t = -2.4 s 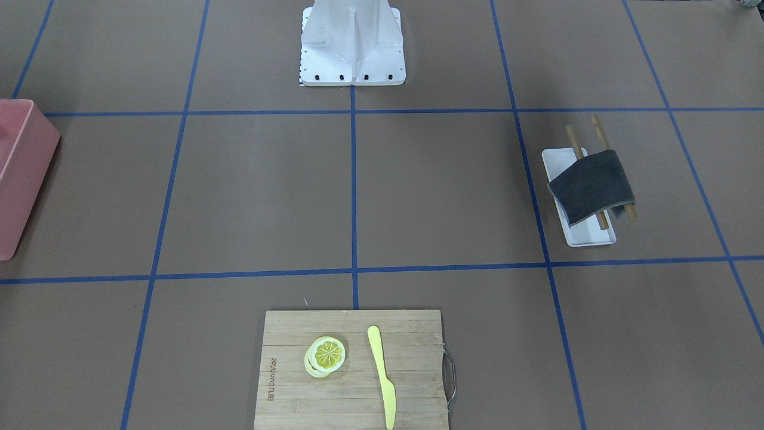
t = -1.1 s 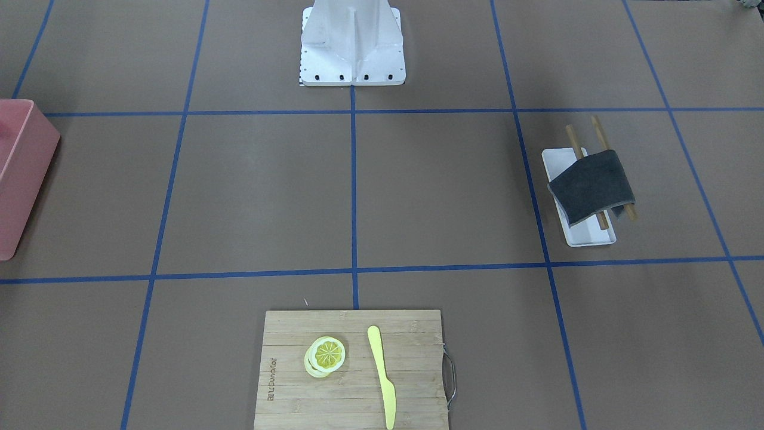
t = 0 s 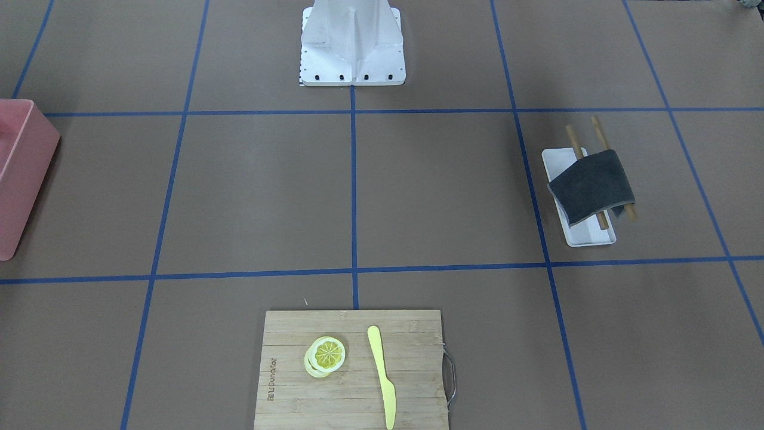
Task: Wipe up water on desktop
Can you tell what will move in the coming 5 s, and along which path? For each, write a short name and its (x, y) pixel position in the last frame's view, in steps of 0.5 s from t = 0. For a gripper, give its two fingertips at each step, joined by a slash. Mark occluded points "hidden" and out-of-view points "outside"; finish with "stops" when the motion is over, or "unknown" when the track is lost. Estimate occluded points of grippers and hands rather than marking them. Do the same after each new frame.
robot's left gripper: outside outside outside outside outside outside outside (737, 170)/(701, 168) (660, 172)/(628, 173) (637, 173)/(608, 175) (630, 176)/(607, 178)

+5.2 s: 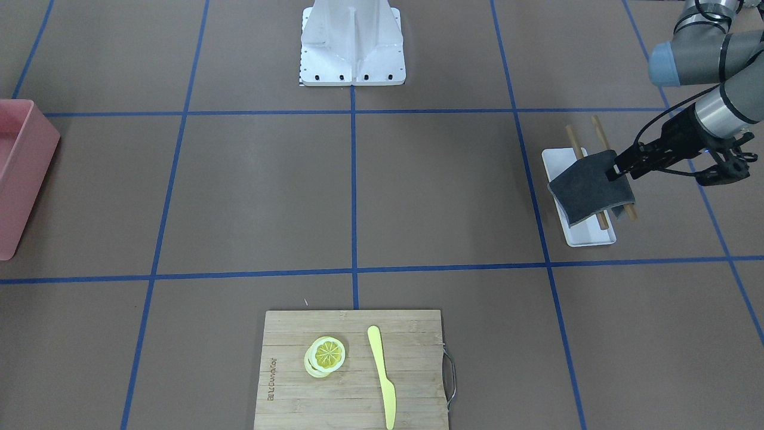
dark grey cloth: (592, 186) (610, 181) (627, 175) (644, 170) (569, 172) (485, 175) (401, 178) (376, 171) (361, 162) (346, 154) (338, 151)
robot's left gripper: (627, 176)/(608, 178) (619, 176)/(616, 176) (630, 169)/(629, 169) (667, 157)/(666, 157) (614, 173)/(613, 174) (499, 181)/(499, 182) (412, 169)/(411, 170) (363, 161)/(362, 162) (358, 156)/(357, 157) (351, 140)/(350, 141) (339, 131)/(338, 132)
robot's right gripper: outside outside outside outside (4, 189)/outside (173, 163)/(127, 199) (301, 137)/(263, 172) (346, 118)/(313, 151) (343, 121)/(309, 153) (338, 124)/(304, 156) (336, 125)/(303, 156)

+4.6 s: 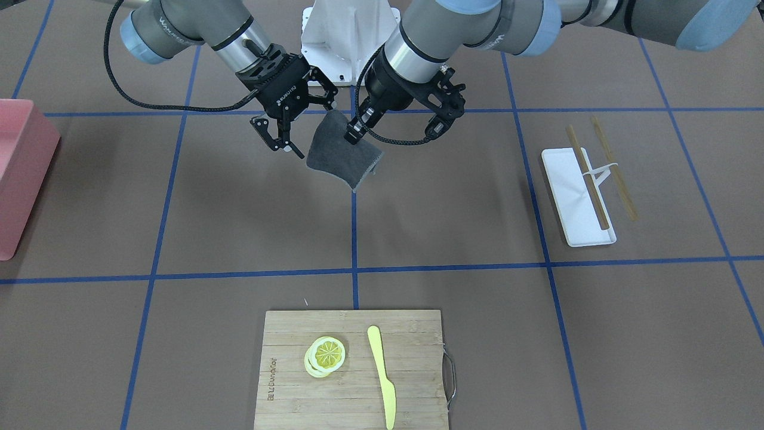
dark grey cloth: (343, 152) (336, 151) (330, 150) (329, 149) (328, 149) (292, 155) (256, 162) (219, 169) (171, 184) (145, 195) (134, 202)
robot's left gripper: (349, 138)/(348, 139) (338, 130)/(337, 131) (338, 132)/(337, 133) (337, 133)/(337, 133) (339, 133)/(338, 135) (350, 126)/(332, 141) (379, 133)/(350, 158) (433, 150)/(400, 168) (505, 159)/(460, 169) (575, 168)/(525, 174) (597, 175)/(547, 182)
robot's right gripper: (338, 124)/(304, 156) (335, 126)/(304, 156) (329, 134)/(315, 148) (325, 135)/(316, 144) (320, 139)/(319, 140) (315, 138)/(314, 139) (273, 137)/(273, 137) (210, 156)/(209, 156) (141, 177)/(140, 177) (74, 194)/(72, 195) (78, 202)/(77, 203)

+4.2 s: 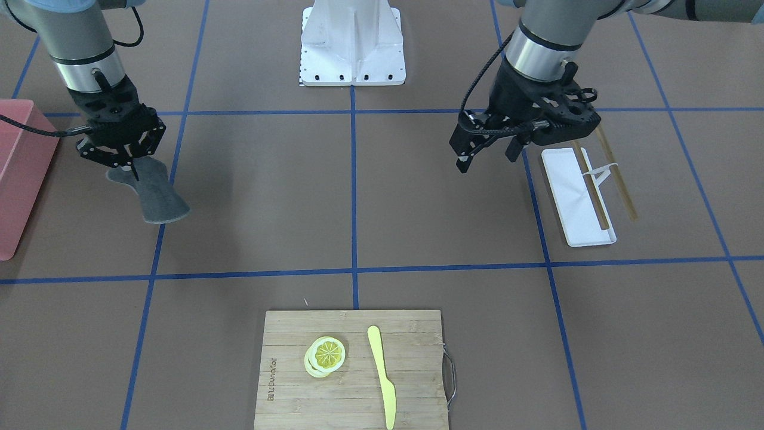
dark grey cloth: (152, 190) (141, 198) (130, 205) (125, 209) (142, 199) (159, 189) (154, 199) (116, 240) (120, 227) (140, 194) (161, 161)
robot's left gripper: (537, 164)/(489, 171) (585, 170)/(535, 177) (616, 176)/(565, 182) (705, 170)/(648, 173) outside/(726, 163) outside/(744, 148) outside/(745, 146) outside/(744, 144) outside/(745, 141) outside/(748, 142) outside/(758, 144)
robot's right gripper: (108, 183)/(107, 183) (68, 200)/(66, 201) (90, 202)/(89, 203) (130, 190)/(129, 190) (176, 159)/(175, 160) (187, 149)/(186, 150) (132, 188)/(131, 188) (91, 230)/(89, 231) (113, 215)/(112, 215) (133, 165)/(132, 165) (175, 140)/(175, 141)

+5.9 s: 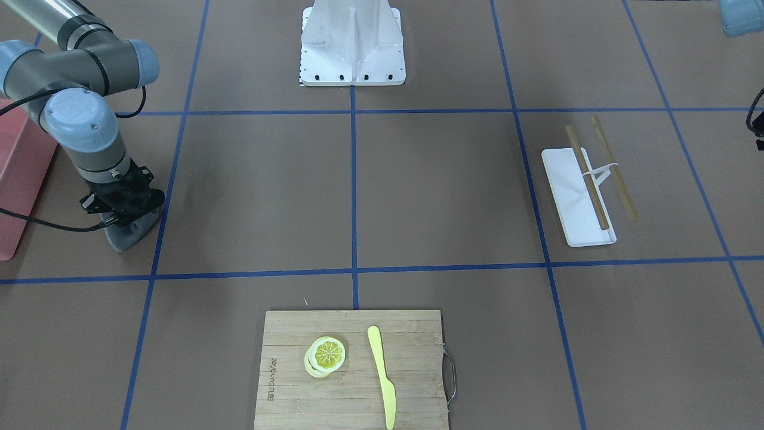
dark grey cloth: (132, 226) (88, 227) (59, 228) hidden hidden hidden hidden hidden hidden hidden hidden
robot's left gripper: outside/(761, 147) outside/(761, 147) outside/(763, 145) outside outside outside outside outside outside outside outside
robot's right gripper: (128, 208)/(127, 208) (94, 226)/(92, 226) outside outside outside outside outside outside outside stops

